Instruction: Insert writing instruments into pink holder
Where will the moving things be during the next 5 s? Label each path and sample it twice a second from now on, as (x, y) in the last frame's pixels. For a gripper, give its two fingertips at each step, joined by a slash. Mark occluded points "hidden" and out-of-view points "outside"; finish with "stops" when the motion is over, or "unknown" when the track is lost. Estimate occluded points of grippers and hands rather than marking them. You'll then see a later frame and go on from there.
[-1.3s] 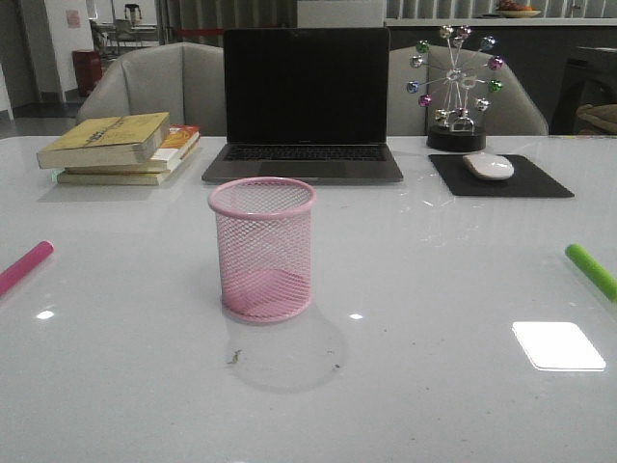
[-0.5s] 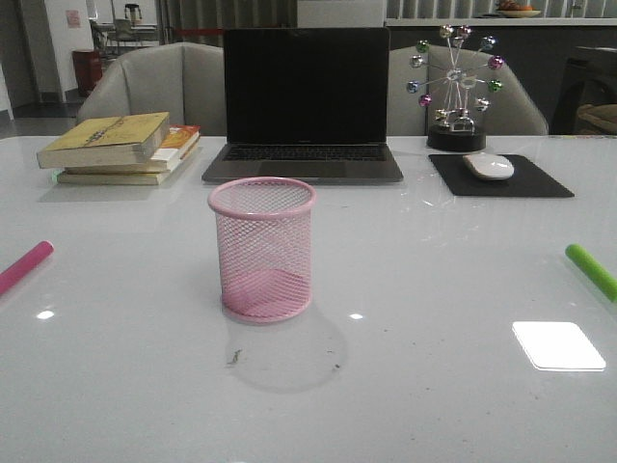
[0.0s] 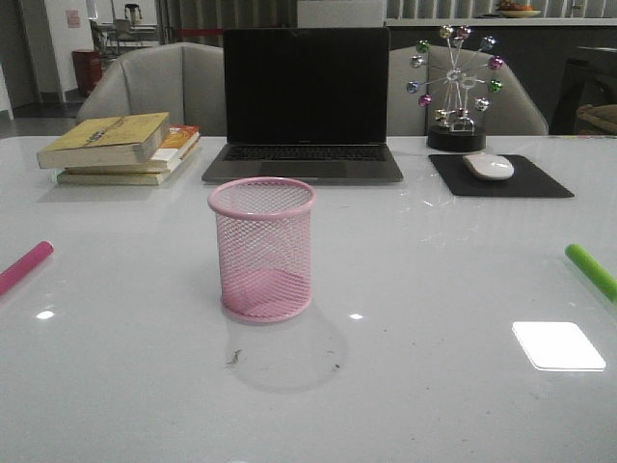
green highlighter pen: (600, 279) (600, 279) (600, 279) (600, 279) (600, 279) (601, 279) (596, 261) (541, 142) (386, 80) (282, 114) (262, 185)
robot's right gripper: outside outside outside outside (615, 244)/outside (567, 276)/outside (571, 275)/(600, 274) (501, 106)/(530, 106) outside (252, 31)/(285, 28) (237, 155)/(274, 145)

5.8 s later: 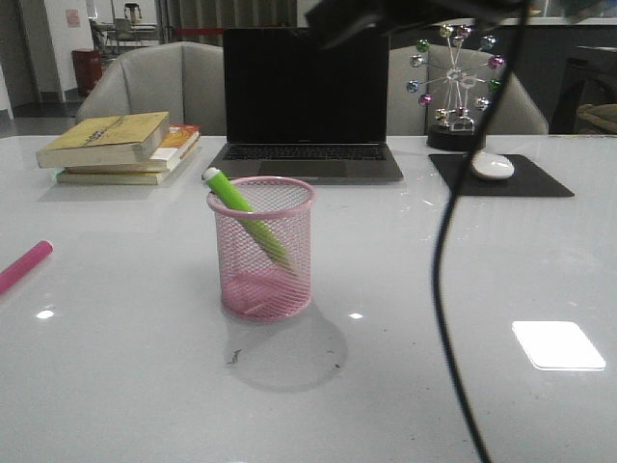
pink highlighter pen: (15, 273) (15, 273) (15, 273) (15, 273) (15, 273) (15, 273) (13, 266) (40, 217) (153, 156) (266, 94) (282, 173)
robot's left gripper: outside outside outside outside/(7, 215) outside/(54, 256) (11, 252)/(49, 254) (22, 264)/(44, 265) (58, 168)/(78, 169) outside (287, 17)/(310, 15) (305, 129)/(331, 132)
robot's right gripper: (324, 34)/(378, 27) (591, 109)/outside (588, 101)/outside stops

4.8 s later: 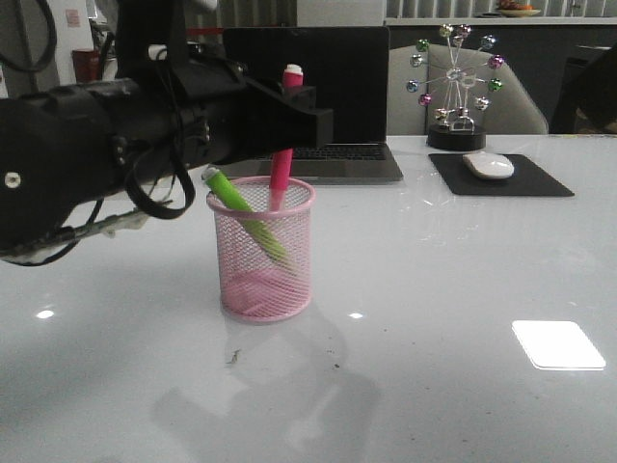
pink highlighter pen: (283, 139) (279, 231) stops
robot's left gripper: (307, 111)/(328, 113) (296, 119)/(342, 124) (202, 79)/(251, 86) outside outside outside outside outside outside outside outside
robot's right gripper: (588, 101)/outside (588, 101)/outside (588, 101)/outside (588, 101)/outside (601, 97)/outside (606, 96)/outside (607, 97)/outside (607, 97)/outside (608, 100)/outside stops

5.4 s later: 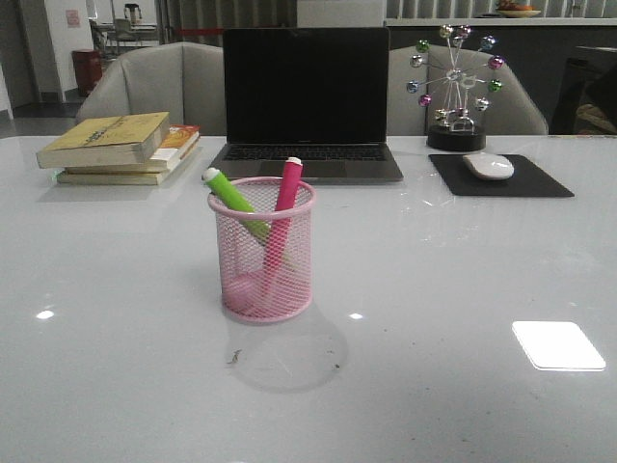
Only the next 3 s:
robot's right gripper: (609, 103)/outside (609, 103)/outside outside outside outside outside outside

